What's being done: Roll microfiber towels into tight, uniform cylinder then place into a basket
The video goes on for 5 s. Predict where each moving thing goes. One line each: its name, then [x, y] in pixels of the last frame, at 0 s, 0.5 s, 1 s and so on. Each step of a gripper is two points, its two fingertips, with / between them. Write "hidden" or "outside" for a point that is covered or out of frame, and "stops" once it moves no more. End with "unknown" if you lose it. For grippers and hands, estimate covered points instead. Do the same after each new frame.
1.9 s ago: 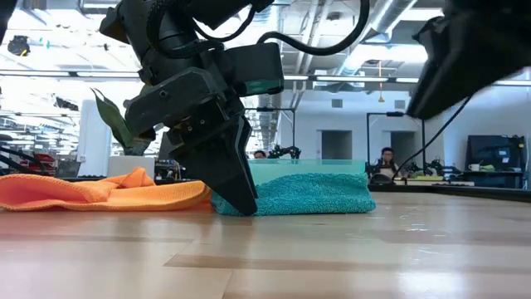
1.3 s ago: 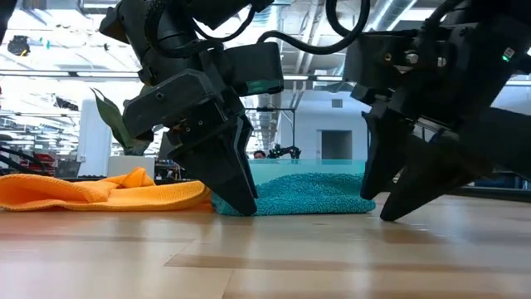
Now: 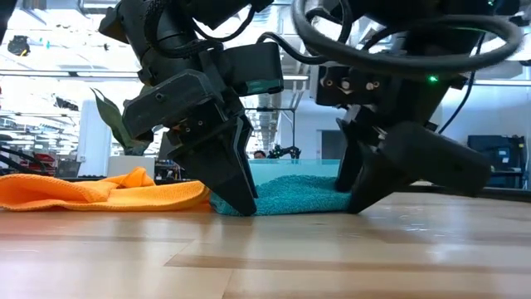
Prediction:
robot's left gripper: [246, 216]/[241, 223] [246, 216]/[241, 223] [244, 217]/[240, 223] [244, 217]/[238, 224] [229, 194]/[221, 201] [229, 139]/[219, 150] [242, 139]/[232, 146] [235, 156]/[220, 168] [243, 155]/[229, 168] [251, 195]/[240, 218] [244, 189]/[235, 215]
robot's right gripper: [351, 209]/[340, 188] [354, 192]/[339, 171] [345, 212]/[334, 193] [342, 218]/[338, 207] [344, 216]/[343, 215] [344, 217]/[344, 216] [354, 220]/[354, 220] [359, 222]/[360, 222] stops

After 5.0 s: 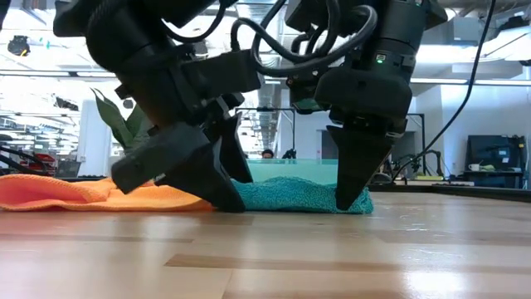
teal microfiber towel: [291, 195] [292, 194] [292, 192] [291, 192] [292, 195] [296, 197] [314, 200] [342, 202] [371, 203] [382, 199] [365, 189]
robot's left gripper: [244, 189]/[235, 215] [244, 190]/[237, 212] [221, 178]/[214, 193] [229, 147]/[219, 164] [255, 192]/[247, 212] [242, 206]/[236, 221] [234, 215]/[232, 217] [222, 182]/[220, 183] [259, 190]/[260, 189] [270, 213]/[272, 212] [261, 215]/[263, 215]
robot's right gripper: [360, 223]/[360, 222] [362, 223]/[362, 223] [363, 223]/[363, 223] [363, 223]/[363, 223] [363, 223]/[363, 223] [365, 224]/[365, 224] [398, 217]/[397, 217] [509, 175]/[502, 177] outside outside outside

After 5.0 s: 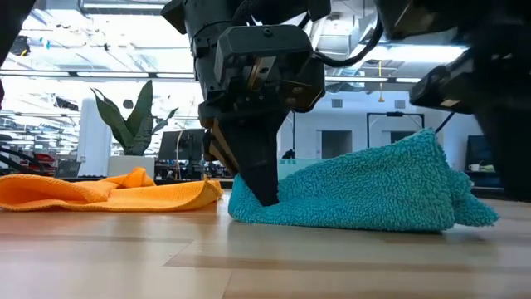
teal microfiber towel: [365, 189] [362, 196] [358, 202] [356, 203] [355, 202] [353, 198] [353, 196] [358, 199] [363, 203] [366, 206] [363, 201]
robot's left gripper: [261, 215]/[263, 215] [262, 216]/[263, 216] [262, 217]/[263, 216] [262, 217]/[265, 216] [263, 217]/[266, 215] [250, 153]/[249, 151] [313, 109]/[308, 106] [306, 182]/[308, 185] [302, 210]/[307, 213] [296, 222]/[305, 224] [291, 225]/[303, 226]
robot's right gripper: outside [430, 103]/[394, 111] [405, 196]/[394, 190] [402, 214]/[395, 207] [403, 216]/[396, 210] [403, 218]/[396, 211] [402, 218]/[395, 211] [401, 218]/[394, 211] [402, 217]/[395, 211] [426, 198]/[416, 193] [441, 128]/[431, 127]

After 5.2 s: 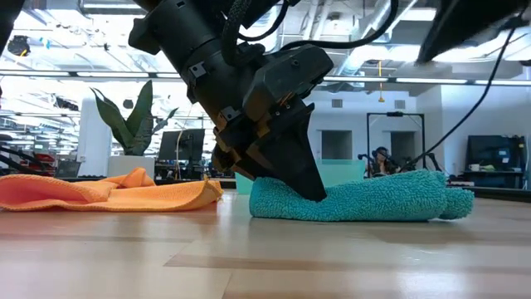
teal microfiber towel: [362, 199] [362, 199] [365, 199] [365, 199] [367, 200] [371, 203] stops
robot's left gripper: [291, 225]/[303, 225] [291, 224]/[303, 225] [297, 222]/[310, 222] [298, 221]/[310, 222] [298, 221]/[311, 221] [299, 221]/[311, 221] [304, 221]/[305, 221] stops
robot's right gripper: [425, 57]/[419, 59] [456, 90]/[456, 98] [422, 96]/[421, 112] [396, 128]/[398, 150] [395, 198]/[400, 217] [425, 213]/[424, 225] [426, 219]/[426, 222] [409, 197]/[408, 213] [416, 84]/[406, 104] [466, 94]/[436, 101] [430, 195]/[391, 179]

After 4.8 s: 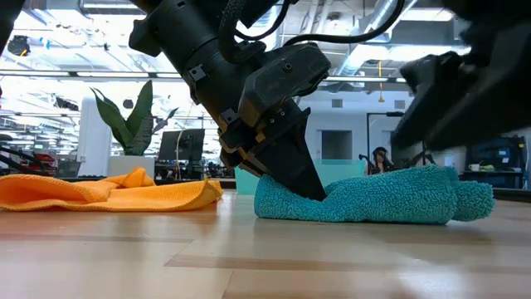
teal microfiber towel: [374, 197] [368, 202] [349, 194] [329, 185] [305, 160] [296, 135] [297, 148] [298, 160] [299, 170] [299, 174] [299, 177]
robot's left gripper: [304, 221]/[305, 222] [304, 222]/[306, 222] [306, 216]/[307, 216] [294, 191]/[294, 191] [278, 161]/[278, 161] [275, 138]/[275, 137] [273, 127]/[273, 127] [276, 148]/[276, 148] [279, 167]/[279, 167] [277, 168]/[278, 168] [271, 168]/[276, 168]
robot's right gripper: [428, 134]/[392, 134] [420, 233]/[395, 215] [399, 224]/[396, 222] [362, 187]/[361, 184] [335, 161]/[334, 159] [315, 122]/[315, 121] [305, 131]/[305, 130] [307, 152]/[307, 151] [309, 159]/[309, 158] [312, 163]/[312, 162] [316, 166]/[316, 164]

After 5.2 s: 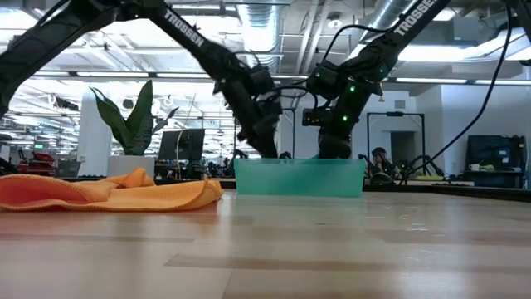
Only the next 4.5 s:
robot's left gripper: [271, 158]/[275, 158] [261, 141]/[264, 140] [255, 112]/[257, 110] [254, 95]/[255, 91] [229, 67]/[226, 59] [225, 17]/[219, 1] [203, 22]/[194, 3] [172, 68]/[163, 56] [154, 114]/[147, 109] [153, 144]/[149, 141]
robot's right gripper: [316, 166]/[316, 164] [319, 169]/[319, 163] [324, 154]/[325, 148] [336, 96]/[338, 97] [317, 23]/[315, 30] [303, 30]/[297, 35] [322, 35]/[307, 39] [325, 35]/[310, 43] [274, 62]/[271, 68] [195, 116]/[199, 112]

